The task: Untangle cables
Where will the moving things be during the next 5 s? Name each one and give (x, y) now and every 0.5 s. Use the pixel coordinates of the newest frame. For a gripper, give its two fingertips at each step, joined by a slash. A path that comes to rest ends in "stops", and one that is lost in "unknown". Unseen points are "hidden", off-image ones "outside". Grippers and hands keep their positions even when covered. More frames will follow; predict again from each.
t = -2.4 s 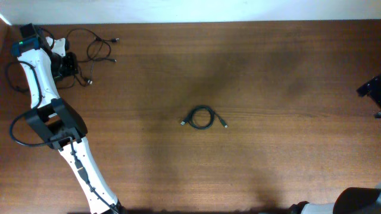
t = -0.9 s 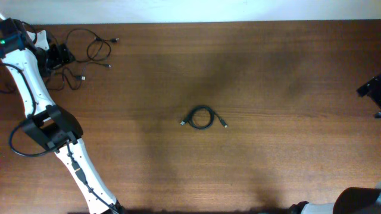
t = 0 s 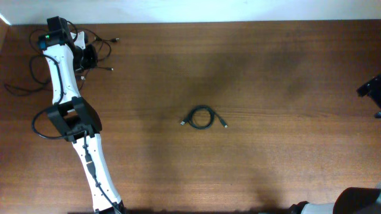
robot's left gripper: (98, 65)/(98, 65) (99, 72)/(99, 72) (83, 53)/(83, 53) (60, 69)/(60, 69) (73, 69)/(73, 69) (59, 63)/(59, 63) (70, 71)/(70, 71) (78, 76)/(78, 76) (69, 59)/(69, 59) (105, 38)/(118, 24) (174, 62)/(198, 62)

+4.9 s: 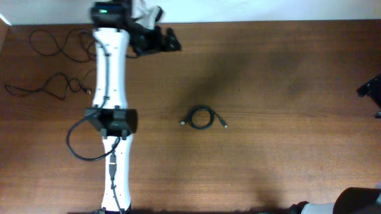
black USB cable: (202, 118) (202, 118) (202, 118) (202, 118) (202, 118) (202, 118) (202, 118) (202, 118) (201, 117) (196, 111) (190, 105)
robot's left gripper: (161, 52)/(183, 48) (180, 61)/(205, 63) (166, 102)/(193, 108) (167, 108)/(192, 114) (166, 103)/(192, 103) (146, 99)/(172, 95) (132, 99)/(158, 92) (132, 99)/(158, 92) (132, 99)/(158, 92) (141, 97)/(165, 92) (182, 99)/(193, 101)
robot's right gripper: (362, 95)/outside (362, 95)/outside (362, 96)/outside (364, 85)/outside (268, 85)/(291, 97) (212, 114)/(232, 116) (205, 125)/(219, 128) (205, 121)/(216, 125) (206, 127)/(208, 127) (211, 119)/(211, 119) (201, 105)/(201, 105)

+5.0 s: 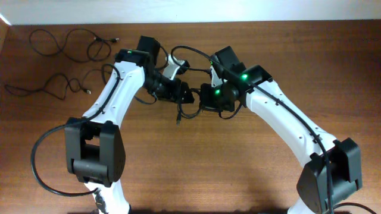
black USB cable: (190, 105) (173, 106) (157, 106) (157, 106) (157, 107) (157, 107) (163, 106) (196, 100) (222, 92) (223, 94) (225, 100)
robot's left gripper: (182, 99)/(193, 101) (172, 103)/(175, 103) (160, 101)/(165, 101) (156, 99)/(170, 98) (157, 103)/(168, 104) (157, 106)/(165, 108) (162, 109)/(162, 109) (202, 89)/(202, 89) (222, 77)/(222, 77) (201, 65)/(201, 65) (213, 71)/(213, 71)
robot's right gripper: (201, 105)/(201, 105) (204, 107)/(204, 107) (224, 108)/(225, 108) (224, 108)/(225, 109) (224, 109)/(226, 109) (224, 109)/(226, 109) (224, 109)/(226, 109) (213, 104)/(216, 105) (219, 98)/(222, 100) (262, 104)/(262, 104) (261, 94)/(261, 94)

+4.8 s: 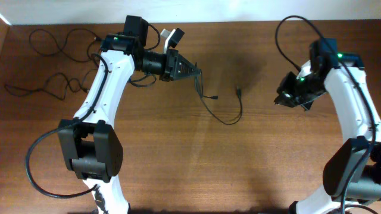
black USB cable: (217, 99) (233, 101) (237, 103) (243, 103) (248, 104) (247, 105) (246, 105) stops
robot's left gripper: (199, 72)/(199, 72) (234, 82)/(234, 82) (236, 83)/(236, 83) (237, 84)/(237, 84) (217, 95)/(217, 95) (231, 87)/(231, 87) (241, 87)/(241, 87) (241, 89)/(241, 89) stops
robot's right gripper: (275, 101)/(275, 101) (248, 91)/(248, 91) (233, 88)/(233, 88) (258, 96)/(258, 96) (289, 102)/(289, 102) (272, 91)/(272, 91) (252, 82)/(256, 88) (261, 71)/(264, 80) (255, 73)/(258, 82) (248, 76)/(253, 83) (250, 79)/(252, 81)

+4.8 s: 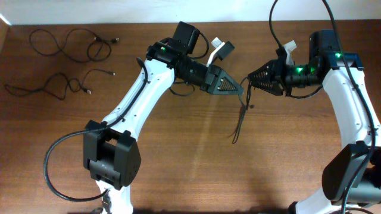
black USB cable: (243, 108) (242, 103) (248, 100) (255, 103) (246, 100) (252, 96) (244, 91) (236, 85) (237, 75) (234, 86) (249, 85)
robot's left gripper: (243, 91)/(243, 91) (241, 92)/(241, 92) (227, 94)/(227, 94) (241, 104)/(241, 104) (222, 98)/(222, 98) (244, 85)/(244, 85) (237, 75)/(237, 75) (239, 60)/(239, 60) (234, 57)/(234, 57) (233, 71)/(233, 71) (251, 67)/(251, 67)
robot's right gripper: (249, 77)/(252, 83) (251, 77)/(251, 77) (292, 77)/(292, 77) (273, 76)/(273, 76) (283, 73)/(283, 74) (283, 80)/(293, 103) (264, 78)/(272, 95) (257, 80)/(264, 94) (261, 77)/(267, 91) (262, 72)/(264, 86) (251, 75)/(255, 87)

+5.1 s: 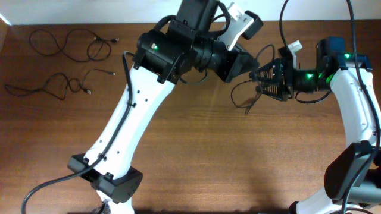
black USB cable: (253, 83) (221, 64) (208, 60) (214, 70) (230, 87) (241, 97) (245, 99) (250, 100) (249, 94) (243, 81) (243, 82)
robot's left gripper: (257, 66)/(257, 66) (226, 16)/(226, 16) (193, 20)/(193, 20) (214, 49)/(214, 49) (240, 66)/(240, 66) (247, 69)/(247, 69) (250, 71)/(250, 71) (251, 71)/(251, 71) (250, 71)/(251, 71) (223, 55)/(244, 66) (212, 35)/(237, 52)
robot's right gripper: (251, 76)/(256, 88) (256, 83)/(272, 98) (261, 83)/(280, 100) (255, 70)/(268, 84) (264, 65)/(278, 70) (255, 76)/(271, 65) (258, 77)/(270, 70) (257, 77)/(267, 71) (261, 69)/(261, 69) stops

